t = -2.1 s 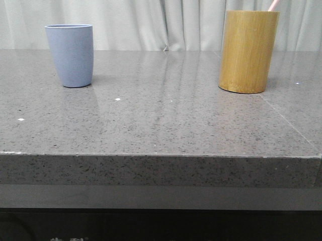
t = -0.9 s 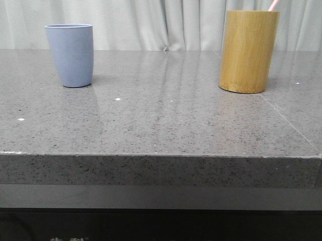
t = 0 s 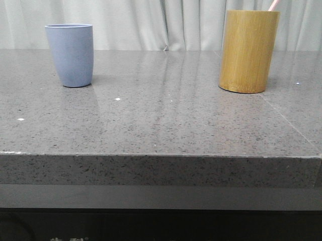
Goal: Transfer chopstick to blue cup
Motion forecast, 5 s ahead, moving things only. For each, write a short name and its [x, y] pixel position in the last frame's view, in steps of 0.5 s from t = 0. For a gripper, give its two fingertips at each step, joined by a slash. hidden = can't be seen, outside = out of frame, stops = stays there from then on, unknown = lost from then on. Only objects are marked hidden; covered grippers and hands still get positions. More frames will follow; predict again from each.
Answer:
blue cup: [71, 55] [71, 55] [71, 55] [71, 55] [72, 55] [91, 43] [132, 32] [152, 45] [149, 54] [148, 58] [148, 58]
black gripper: outside outside outside outside [46, 40]/[63, 39] [68, 27]/[75, 27] [108, 17]/[116, 16] [128, 29]/[139, 29] [123, 36]/[141, 37] outside outside

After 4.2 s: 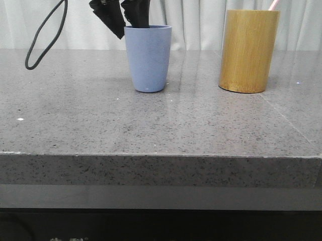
pink chopstick: [257, 32] [257, 32] [257, 32] [257, 32] [257, 32] [257, 32] hidden hidden hidden [146, 20] [137, 28]

